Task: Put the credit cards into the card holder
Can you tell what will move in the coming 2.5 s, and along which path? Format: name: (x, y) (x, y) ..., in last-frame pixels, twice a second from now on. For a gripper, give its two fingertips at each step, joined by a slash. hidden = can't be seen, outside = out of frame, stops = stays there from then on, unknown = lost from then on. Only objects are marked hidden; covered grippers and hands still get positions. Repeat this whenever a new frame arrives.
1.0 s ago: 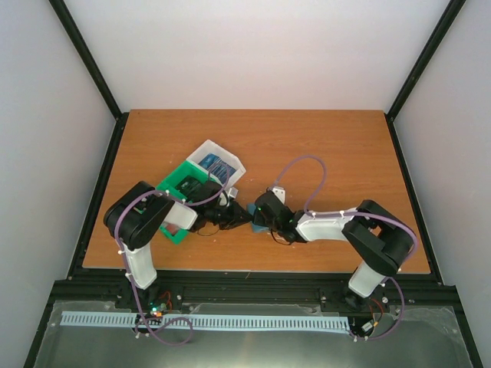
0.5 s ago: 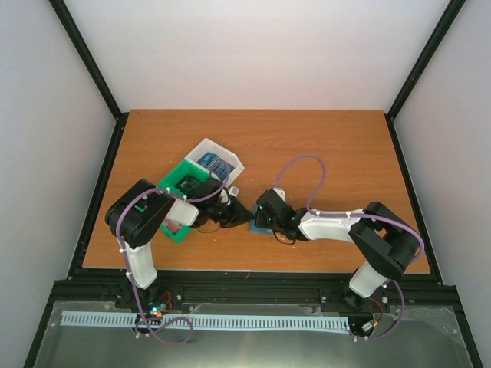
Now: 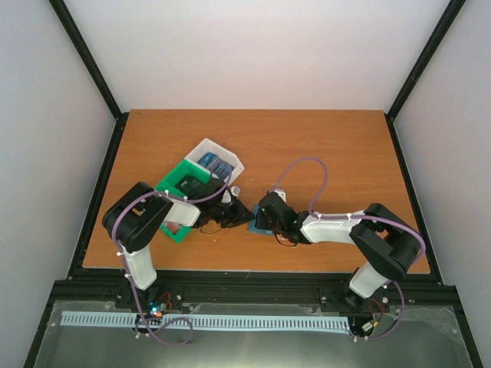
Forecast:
robot's left gripper: (252, 219)/(254, 218) (252, 219)/(254, 218) (252, 219)/(254, 218) (253, 219)/(257, 216) (242, 212)/(254, 208) (200, 173)/(226, 172)
robot's right gripper: (259, 217)/(259, 217) (259, 218)/(259, 218) (258, 218)/(258, 218) (258, 218)/(260, 218) (281, 200)/(297, 203) (311, 184)/(344, 191)

